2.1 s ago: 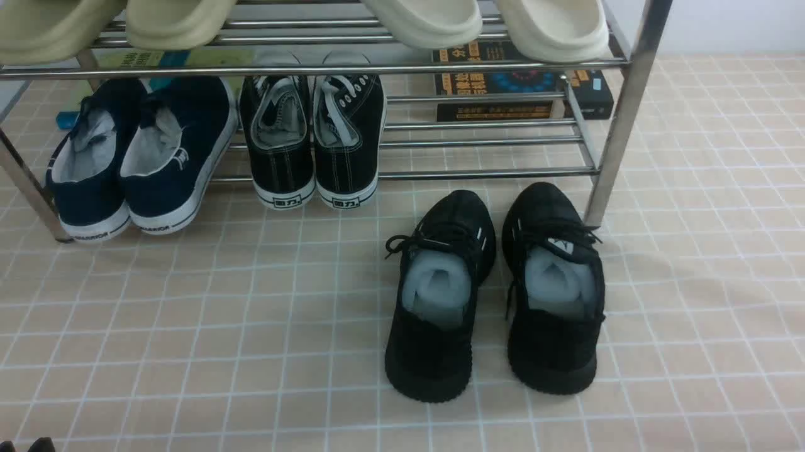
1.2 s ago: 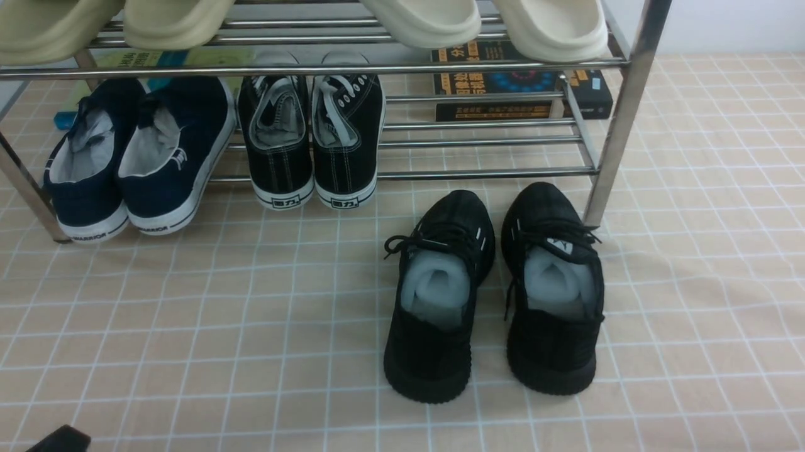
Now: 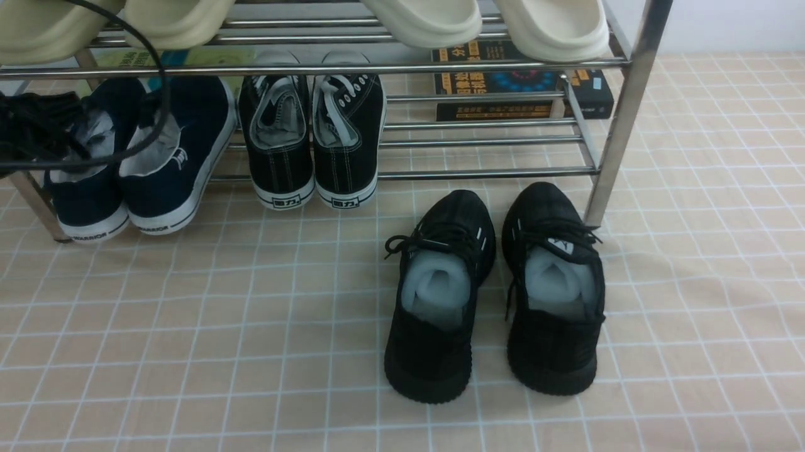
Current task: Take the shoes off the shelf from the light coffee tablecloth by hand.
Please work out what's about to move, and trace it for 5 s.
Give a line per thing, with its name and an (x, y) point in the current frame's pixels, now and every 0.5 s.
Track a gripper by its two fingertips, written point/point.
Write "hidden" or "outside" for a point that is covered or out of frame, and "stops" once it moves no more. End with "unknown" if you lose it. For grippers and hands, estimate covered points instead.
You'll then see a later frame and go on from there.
navy slip-on shoe: (94, 159) (94, 159) (74, 189) (50, 270) (58, 332) (60, 321) (61, 310) (62, 316) (66, 324) stops
robot's left gripper: outside/(40, 148) (7, 186)/(64, 171) (43, 183)/(48, 182) outside outside outside outside outside (67, 243)/(67, 243) (90, 148)/(125, 129) (109, 170)/(153, 156)

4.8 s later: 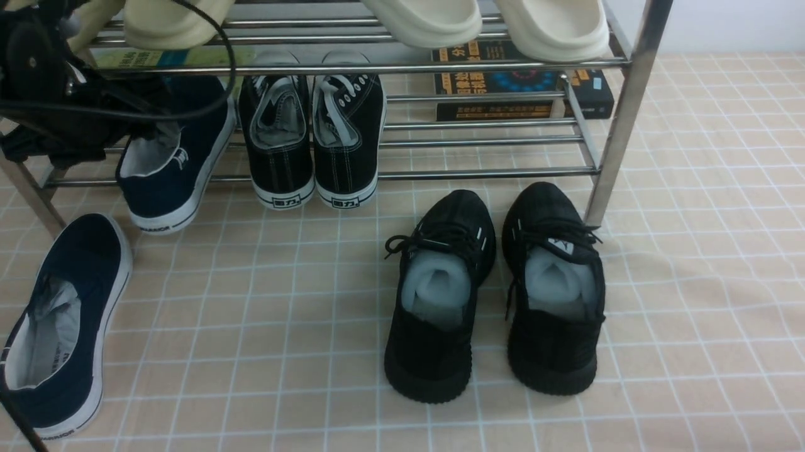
navy slip-on shoe with white logo: (177, 152) (177, 148) (173, 195) (170, 241) (171, 287) (177, 316) (169, 294) (181, 313) stops
robot's left gripper: (104, 146)/(148, 128) (134, 192)/(148, 187) (76, 235)/(79, 234) (119, 321)/(121, 320) (154, 355)/(157, 354) (137, 338)/(140, 338) (120, 311)/(124, 311) (78, 290)/(118, 284) outside (24, 393)/(24, 393) (41, 447)/(44, 446)

